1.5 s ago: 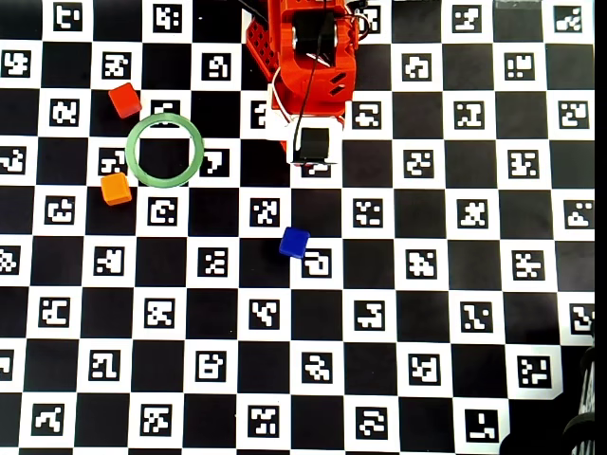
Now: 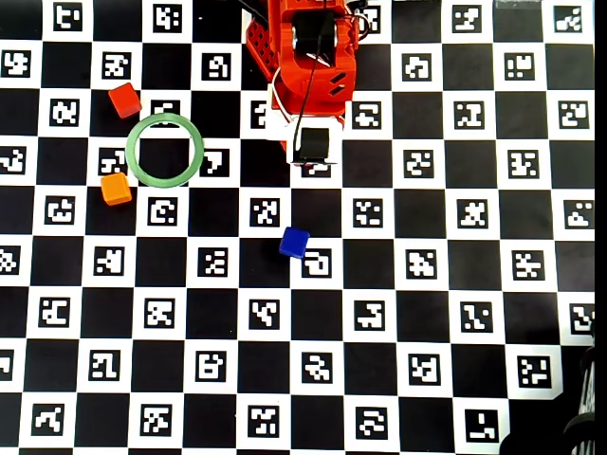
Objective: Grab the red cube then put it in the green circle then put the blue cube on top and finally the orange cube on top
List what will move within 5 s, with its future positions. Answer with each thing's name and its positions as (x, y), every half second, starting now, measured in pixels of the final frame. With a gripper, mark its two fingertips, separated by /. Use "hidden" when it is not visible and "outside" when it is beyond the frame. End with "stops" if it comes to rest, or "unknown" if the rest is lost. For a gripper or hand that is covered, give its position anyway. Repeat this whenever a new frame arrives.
red robot gripper: (306, 165)/(312, 164) (306, 165)/(312, 164) (306, 165)/(312, 164) (306, 165)/(312, 164) (306, 165)/(312, 163) (304, 163)/(310, 161) (261, 179)/(268, 173) (210, 186)/(217, 166) (152, 184)/(159, 142) (114, 155)/(121, 103) (125, 129)/(124, 80)

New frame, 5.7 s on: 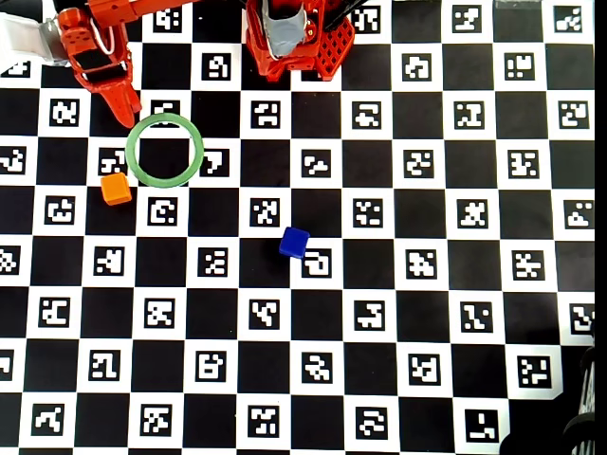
red cube: (124, 100) (124, 100) (124, 100) (124, 100) (124, 100) (125, 99) (125, 98) (126, 96) (138, 113) (153, 139) (163, 149)
red robot gripper: (130, 126)/(127, 78) (129, 129)/(126, 81) (128, 133)/(126, 85) (127, 135)/(125, 87) (127, 129)/(125, 87) (129, 119)/(125, 87) (131, 112)/(125, 86) (131, 110)/(124, 83) (142, 127)/(138, 101) (153, 154)/(153, 126) (162, 164)/(163, 137)

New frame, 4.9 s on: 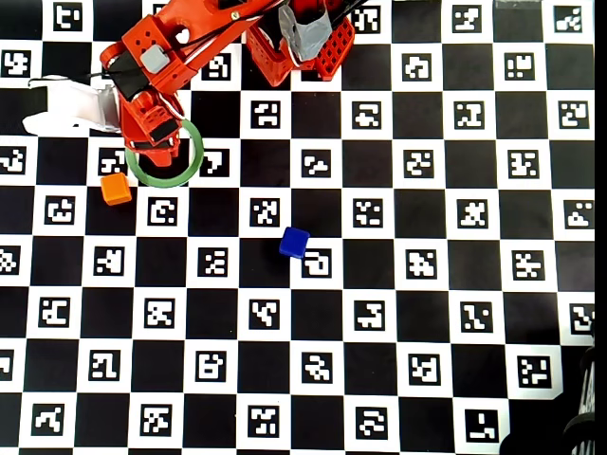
red robot gripper: (163, 163)/(163, 136) (163, 164)/(163, 137) (165, 161)/(165, 134) (164, 162)/(165, 134) (164, 168)/(165, 133) (165, 183)/(164, 132) (163, 185)/(169, 132) (202, 212)/(211, 159) (240, 239)/(252, 186) (274, 263)/(290, 211) (289, 277)/(308, 226)

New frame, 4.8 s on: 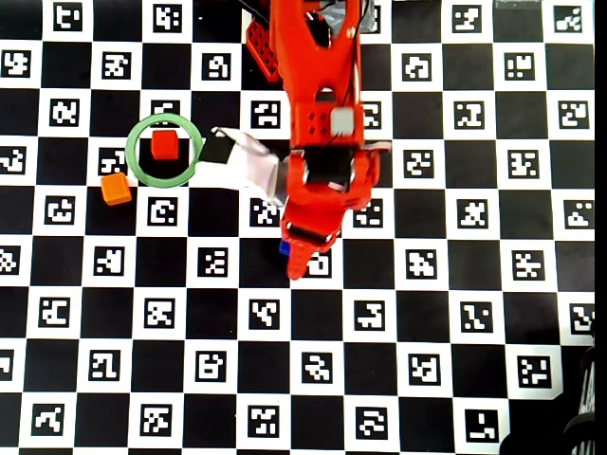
blue cube: (294, 243) hidden hidden hidden hidden hidden hidden hidden (192, 175) (160, 129) (161, 131)
red robot gripper: (294, 277)/(311, 226) (283, 278)/(303, 227) (283, 283)/(303, 230) (278, 281)/(298, 230) (283, 268)/(298, 230) (285, 262)/(298, 230) (281, 254)/(292, 224) (248, 236)/(257, 207) (188, 193)/(194, 164) (155, 147)/(161, 117) (156, 149)/(162, 119)

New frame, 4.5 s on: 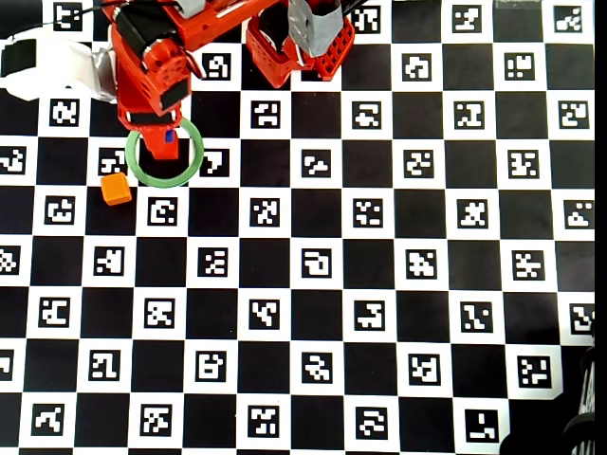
red robot gripper: (155, 147)/(161, 117) (156, 149)/(162, 119) (157, 151)/(162, 121) (157, 154)/(163, 123) (158, 154)/(164, 124) (159, 155)/(164, 125) (160, 158)/(165, 125) (159, 169)/(164, 123) (153, 179)/(158, 124) (126, 190)/(132, 135) (106, 202)/(112, 148)

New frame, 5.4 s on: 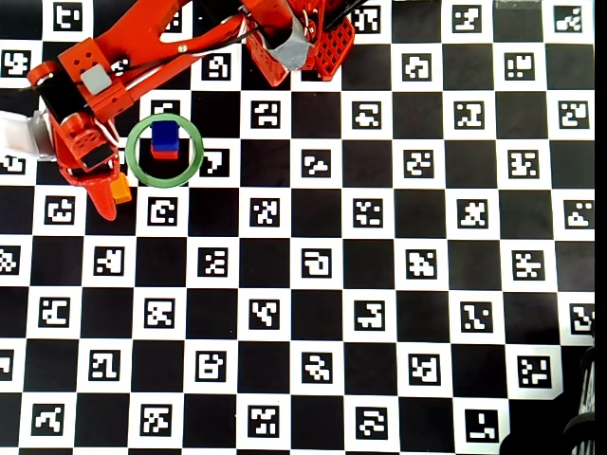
orange cube: (116, 189) (116, 189) (116, 189) hidden hidden hidden hidden hidden (122, 175) (119, 158) (125, 132)
red robot gripper: (111, 218)/(111, 166) (111, 227)/(110, 173) (120, 227)/(117, 174) (123, 236)/(117, 180) (122, 233)/(117, 180) (119, 216)/(116, 179) (118, 209)/(116, 179) (120, 208)/(118, 178) (122, 199)/(121, 170) (116, 177)/(120, 147) (120, 151)/(127, 120)

